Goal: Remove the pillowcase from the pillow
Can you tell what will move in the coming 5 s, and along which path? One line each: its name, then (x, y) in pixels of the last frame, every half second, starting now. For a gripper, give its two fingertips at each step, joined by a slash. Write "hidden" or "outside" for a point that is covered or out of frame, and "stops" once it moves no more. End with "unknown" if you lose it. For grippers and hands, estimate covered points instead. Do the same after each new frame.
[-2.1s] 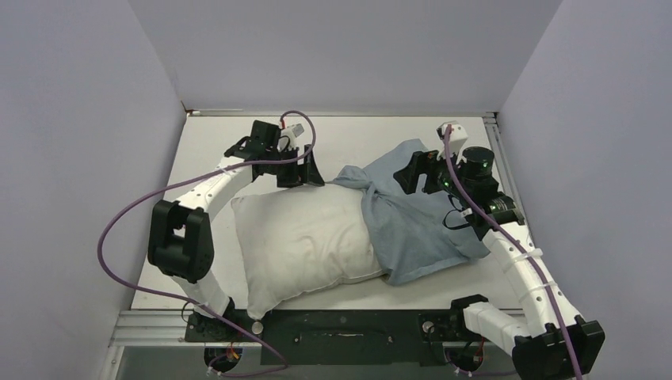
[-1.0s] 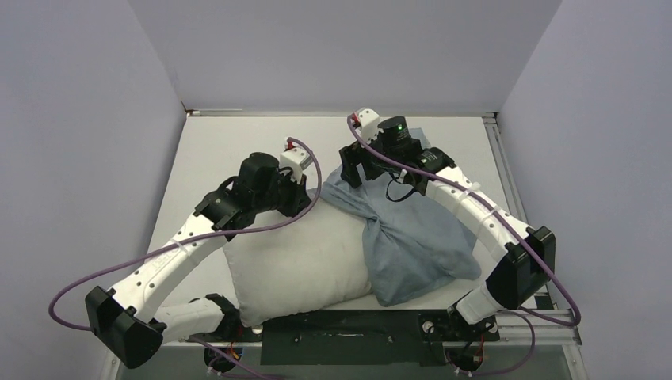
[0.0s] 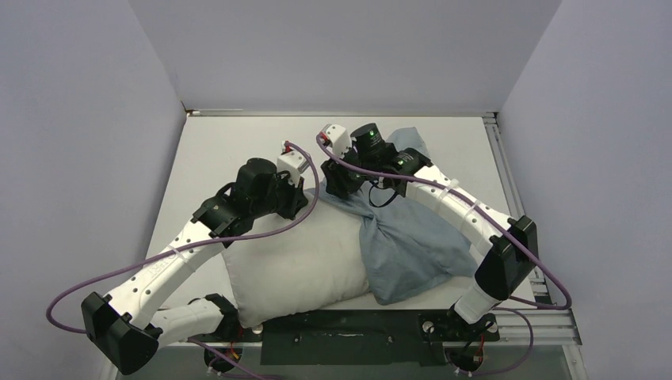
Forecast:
white pillow: (326, 255) (326, 253) (326, 245) (326, 245) (326, 245) (321, 243) (300, 229) (296, 227) (297, 227) (299, 225) (308, 218)
blue pillowcase: (406, 226) (407, 226) (412, 228) (411, 226) (411, 224) (406, 221) (381, 205) (377, 200) (381, 203) (386, 202) (402, 200)
robot's left gripper: (305, 199)/(306, 200) (304, 199)/(305, 199) (304, 194)/(305, 195) (301, 195)/(302, 195) (301, 195)/(302, 196) (297, 193)/(298, 194) (270, 188)/(271, 189) (269, 190)/(270, 190) (275, 192)/(277, 192) (274, 191)/(276, 192) (276, 185)/(277, 186)
robot's right gripper: (327, 191)/(335, 181) (346, 173)/(348, 172) (392, 161)/(394, 160) (358, 151)/(374, 142) (338, 168)/(350, 158) (358, 153)/(360, 151) (439, 111)/(441, 112) (344, 136)/(359, 127) (315, 156)/(326, 142) (348, 143)/(350, 141) (422, 135)/(424, 136)

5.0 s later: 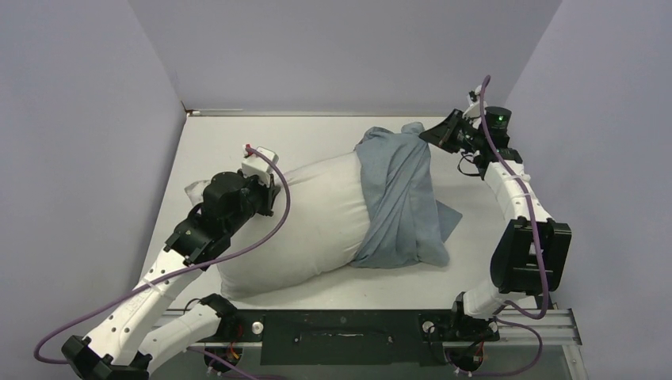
white pillow: (309, 218) (295, 218) (289, 220) (289, 220) (289, 220) (292, 220) (287, 215) (274, 216) (267, 217) (263, 217) (262, 216)
blue pillowcase: (403, 200) (384, 196) (375, 190) (372, 189) (371, 189) (370, 187) (367, 181) (366, 186) (360, 191) stops
robot's left gripper: (276, 185)/(277, 186) (258, 184)/(260, 184) (243, 182)/(271, 186) (288, 197)/(321, 212) (304, 213)/(334, 230) (312, 216)/(313, 216) (295, 206)/(296, 206) (272, 208)/(274, 208) (262, 210)/(263, 210) stops
robot's right gripper: (422, 135)/(423, 136) (429, 128)/(433, 131) (375, 163)/(390, 160) (388, 208)/(406, 205) (391, 226)/(407, 223) (397, 224)/(399, 223) (424, 201)/(426, 201) (442, 187)/(444, 188) (426, 179)/(443, 182) (358, 229)/(379, 217) (335, 252)/(353, 235)

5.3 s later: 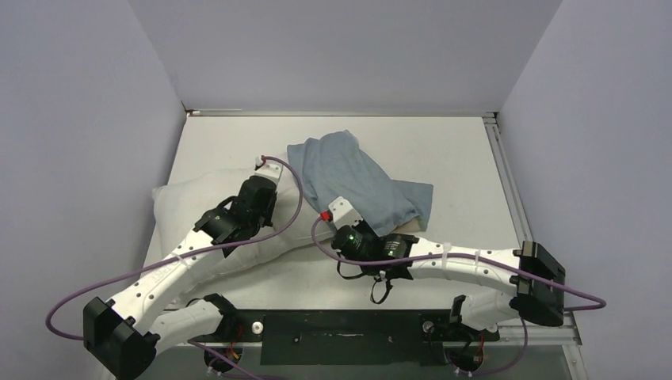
white pillow: (260, 215) (258, 213) (256, 214) (252, 215) (250, 215) (250, 215) (249, 215) (243, 208) (250, 193) stops
blue pillowcase: (356, 187) (365, 176) (380, 178) (383, 186) (380, 192) (382, 192) (406, 181) (449, 158) (438, 176) (422, 197) (412, 211)
robot's left gripper: (261, 207)/(263, 208) (257, 202)/(259, 203) (252, 203)/(254, 203) (246, 206)/(247, 206) (247, 207)/(249, 208) (248, 208)/(249, 208) (246, 207)/(248, 208) (238, 196)/(240, 196) (248, 164)/(251, 164) (227, 164)/(248, 161) (174, 197)/(209, 190)
robot's right gripper: (357, 232)/(359, 230) (412, 188)/(415, 188) (442, 174)/(444, 175) (445, 166)/(456, 170) (365, 175)/(382, 166) (333, 175)/(340, 170) (419, 129)/(422, 129) (465, 72)/(467, 72) (390, 132)/(392, 131) (362, 239)/(367, 235) (416, 189)/(451, 185)

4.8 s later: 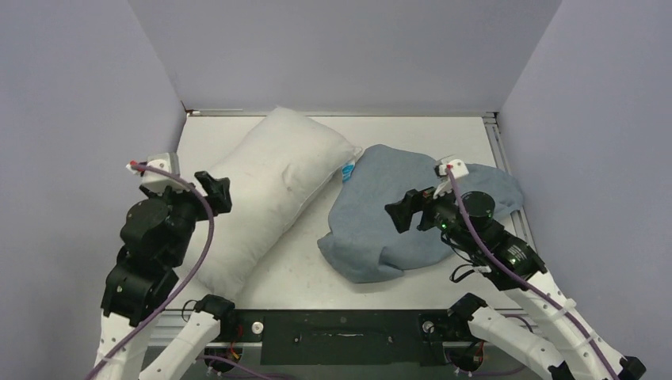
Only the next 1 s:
robot's left gripper: (194, 182)/(226, 178) (146, 230)/(183, 217) (161, 236)/(195, 220)
robot's right gripper: (386, 205)/(416, 194) (485, 190)/(523, 201) (495, 206)/(532, 219)

